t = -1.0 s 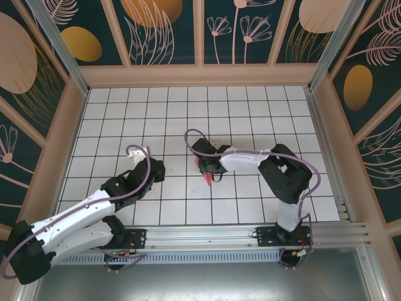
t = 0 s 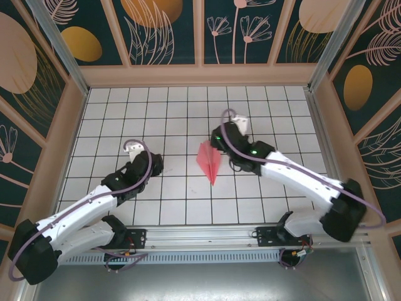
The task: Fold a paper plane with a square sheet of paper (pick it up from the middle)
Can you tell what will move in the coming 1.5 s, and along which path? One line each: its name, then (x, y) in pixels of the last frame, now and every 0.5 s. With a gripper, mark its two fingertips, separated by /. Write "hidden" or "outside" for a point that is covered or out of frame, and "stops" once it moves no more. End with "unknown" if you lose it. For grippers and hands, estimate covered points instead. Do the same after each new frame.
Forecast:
robot's left gripper: (140, 161)/(156, 157) (101, 151)/(123, 140) (105, 145)/(127, 139) (101, 143)/(123, 137)
robot's right gripper: (218, 134)/(236, 137) (281, 141)/(299, 149) (273, 138)/(291, 142) (271, 138)/(289, 140)

